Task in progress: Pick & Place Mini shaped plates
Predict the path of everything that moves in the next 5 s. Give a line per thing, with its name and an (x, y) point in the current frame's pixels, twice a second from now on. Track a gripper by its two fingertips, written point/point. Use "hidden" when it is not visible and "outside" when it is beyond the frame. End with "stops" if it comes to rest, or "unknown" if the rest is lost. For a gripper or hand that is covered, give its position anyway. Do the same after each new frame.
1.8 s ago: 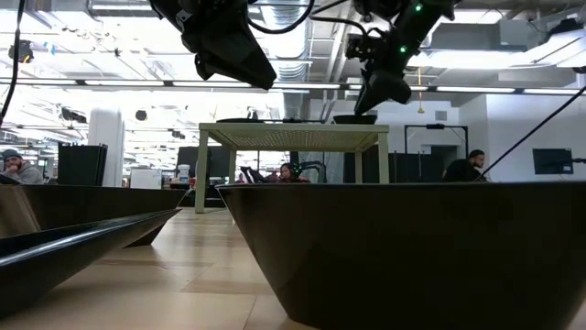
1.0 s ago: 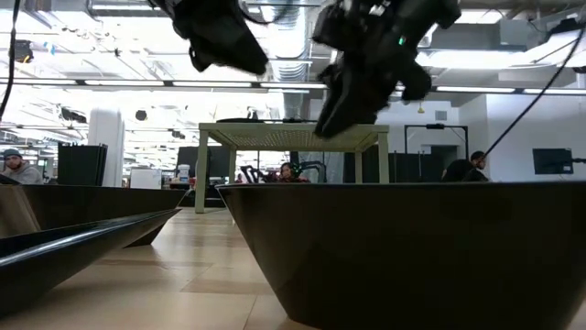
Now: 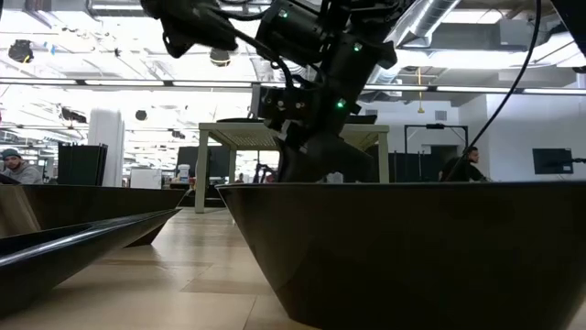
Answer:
black square mini bowl: hidden (303, 169) (353, 30) (355, 76) (357, 115) (355, 120) stops
black square mini bowl: (419, 255) (419, 255) (419, 255) (419, 255) (419, 255) (419, 255) (419, 255) (419, 255) (422, 252) (423, 183) (380, 7)
robot's left gripper: (236, 47)/(236, 37) (229, 17)/(229, 11) (232, 15)/(232, 10) (235, 10)/(234, 5) (234, 10)/(234, 4) (232, 10)/(232, 5) (232, 10)/(232, 5) (236, 4)/outside stops
robot's right gripper: (278, 203)/(276, 200) (302, 151)/(302, 151) (345, 22)/(345, 22) (344, 85)/(344, 85) (344, 103)/(344, 102) (343, 56)/(341, 59) (455, 17)/(421, 32) outside/(502, 125) outside/(507, 230) (499, 109)/(495, 110) (377, 2)/(377, 2)

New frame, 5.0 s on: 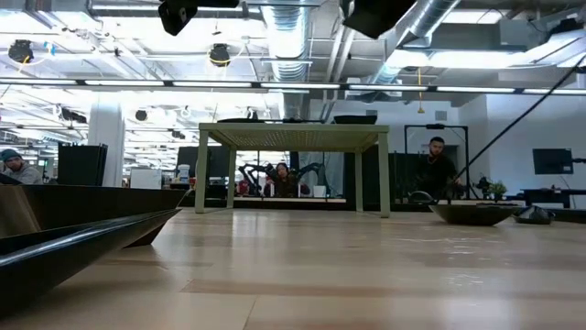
black square mini bowl: (380, 7) (365, 78) (357, 108) (354, 120) stops
black square mini bowl: (81, 215) (81, 215) (81, 215) (81, 215) (81, 215) (81, 215) (83, 215) (109, 204) (195, 150) (264, 106) (263, 102)
robot's left gripper: (237, 2)/outside (237, 3)/outside (237, 3)/outside (236, 0)/outside (244, 5)/outside (94, 106)/(33, 72) (57, 204)/(5, 200) (90, 197)/(88, 197) (215, 91)/(215, 91) (254, 74)/(254, 73) (250, 62)/(249, 62)
robot's right gripper: (377, 2)/(377, 2) (356, 77)/(356, 77) (350, 113)/(350, 113) (350, 63)/(350, 62) outside (424, 40)/(417, 46) (424, 41)/(417, 47) (422, 36)/(415, 43) (391, 28)/(380, 35) (337, 61)/(315, 73) (314, 80)/(302, 87)

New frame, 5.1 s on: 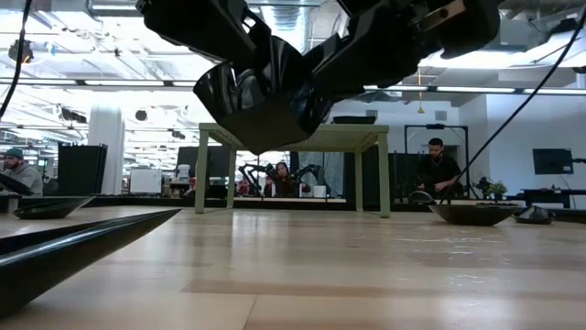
black square mini bowl: (263, 101) (274, 102) (280, 108) (324, 96) (363, 60) (355, 107) (353, 119) stops
black rounded mini dish: (473, 214) (473, 214) (473, 214) (473, 214) (473, 214) (473, 214) (473, 214) (473, 214) (473, 214) (473, 214) (424, 166)
robot's left gripper: (251, 61)/(251, 61) (264, 69)/(263, 69) (272, 71)/(263, 64) (267, 0)/outside (247, 19)/(242, 12) (254, 25)/(251, 19) (253, 28)/(250, 20) (246, 46)/(244, 37) (247, 45)/(244, 36) (248, 29)/(246, 19) (246, 20)/(240, 11)
robot's right gripper: (313, 80)/(303, 86) (310, 88)/(309, 88) (307, 97)/(307, 97) (342, 78)/(342, 78) (363, 60)/(363, 60) (357, 109)/(357, 108) (361, 87)/(362, 85) (468, 135)/(463, 137) (490, 205)/(481, 199) (492, 228)/(489, 224) (468, 175)/(467, 175)

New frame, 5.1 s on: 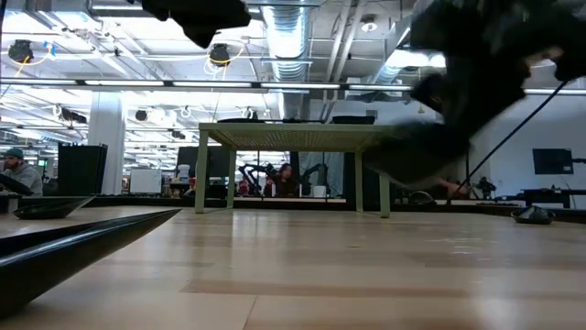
black rounded mini dish: (412, 154) (323, 103) (312, 98) (303, 93) (294, 85) (299, 98) (296, 48) (281, 62) (263, 93) (247, 119) (243, 121)
robot's left gripper: (249, 19)/(242, 10) (281, 33)/(270, 17) (295, 73)/(287, 62) (293, 67)/(292, 66) (291, 63)/(291, 63) (292, 67)/(292, 66) (304, 30)/(304, 30) (249, 69)/(249, 69) (251, 105)/(251, 105) (259, 96)/(258, 100) (272, 64)/(271, 62)
robot's right gripper: (442, 149)/(442, 149) (357, 119)/(356, 118) (346, 118)/(345, 118) (336, 107)/(335, 106) (329, 87)/(319, 83) (346, 71)/(329, 64) (450, 67)/(438, 63) (432, 78)/(432, 78) (414, 98)/(414, 98) (412, 97)/(412, 97) (394, 72)/(394, 72)

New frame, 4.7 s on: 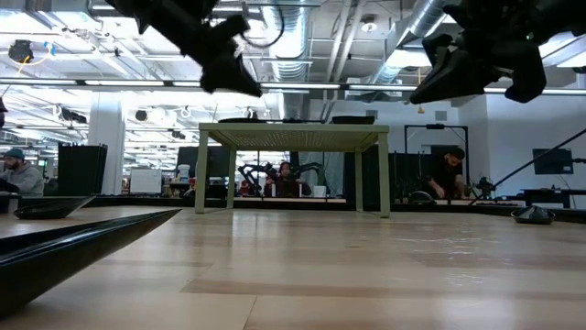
black shallow mini plate: (51, 209) (51, 209) (51, 209) (51, 209) (51, 209) (49, 209) (57, 205) (183, 103) (275, 73) (294, 111) (296, 114)
robot's left gripper: (261, 91)/(261, 95) (246, 64)/(241, 57) (150, 146)/(148, 145) (109, 189)/(112, 191) (84, 194)/(91, 195) (74, 203)/(82, 205) (78, 208)/(80, 208) (222, 88)/(222, 88) (289, 60)/(289, 60) (308, 103)/(308, 103) (303, 108)/(303, 108)
robot's right gripper: (412, 97)/(412, 97) (390, 83)/(388, 82) (374, 88)/(367, 88) (375, 85)/(368, 84) (375, 85)/(368, 85) (379, 91)/(371, 90) (379, 91)/(371, 90) (379, 91)/(371, 89) (368, 94)/(363, 92) (361, 102)/(358, 99) (362, 100)/(358, 99)

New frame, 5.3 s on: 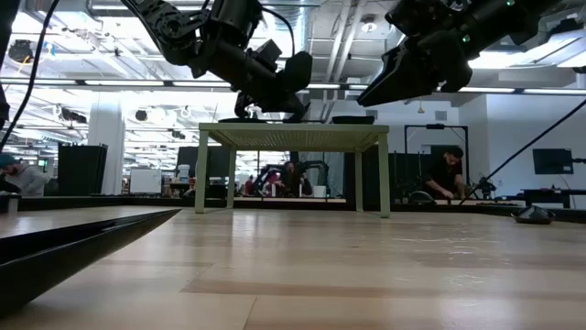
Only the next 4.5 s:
robot's left gripper: (302, 108)/(303, 108) (303, 107)/(308, 105) (338, 59)/(341, 52) (195, 66)/(197, 49) outside outside outside (108, 54)/(108, 54) (284, 14)/(284, 14) (297, 98)/(297, 98)

